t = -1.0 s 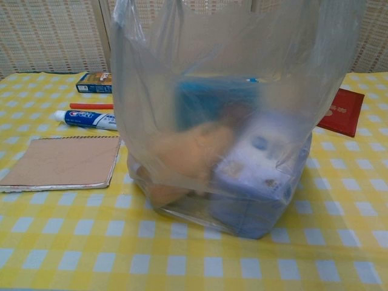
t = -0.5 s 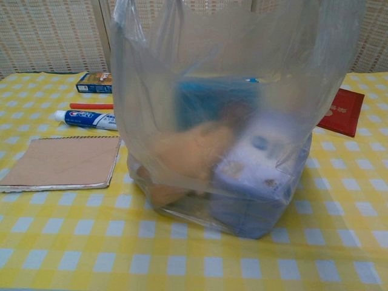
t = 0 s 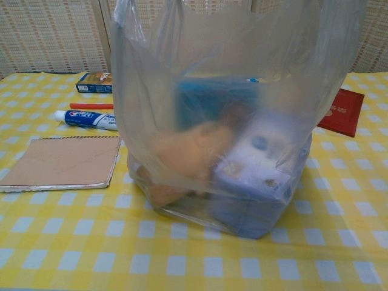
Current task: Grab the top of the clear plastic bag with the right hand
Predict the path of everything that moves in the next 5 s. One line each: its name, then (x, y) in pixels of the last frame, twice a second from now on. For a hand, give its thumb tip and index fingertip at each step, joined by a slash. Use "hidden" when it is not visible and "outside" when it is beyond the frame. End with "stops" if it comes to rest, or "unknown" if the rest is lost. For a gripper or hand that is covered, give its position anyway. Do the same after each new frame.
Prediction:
clear plastic bag with items: (227, 112) (228, 112) (230, 112) (226, 113) (216, 120) (217, 127) (216, 129) (208, 124) (205, 121) (205, 119) (207, 118)
right robot hand: outside (377, 106)/(343, 5) (350, 109)/(297, 10) (313, 109)/(256, 10) (266, 118)/(214, 22) (222, 115)/(178, 21) (183, 118)/(142, 25) (152, 85)/(133, 10) (137, 29)/(136, 1) (144, 0)/(145, 0) (153, 0)/(153, 0)

